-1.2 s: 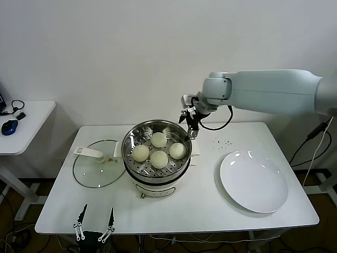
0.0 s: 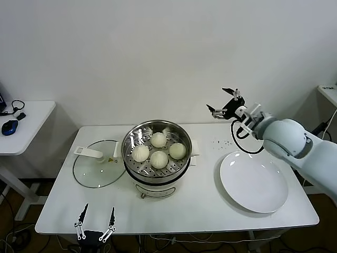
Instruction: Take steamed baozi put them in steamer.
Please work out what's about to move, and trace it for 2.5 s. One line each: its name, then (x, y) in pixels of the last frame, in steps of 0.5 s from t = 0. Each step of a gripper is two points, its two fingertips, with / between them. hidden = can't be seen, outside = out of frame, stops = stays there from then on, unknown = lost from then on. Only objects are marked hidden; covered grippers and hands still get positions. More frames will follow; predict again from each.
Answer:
right gripper: (206, 104)/(222, 88) (219, 108)/(241, 97) (229, 136)/(255, 131) (232, 154)/(258, 152) (232, 169)/(259, 168) (231, 171)/(258, 170)

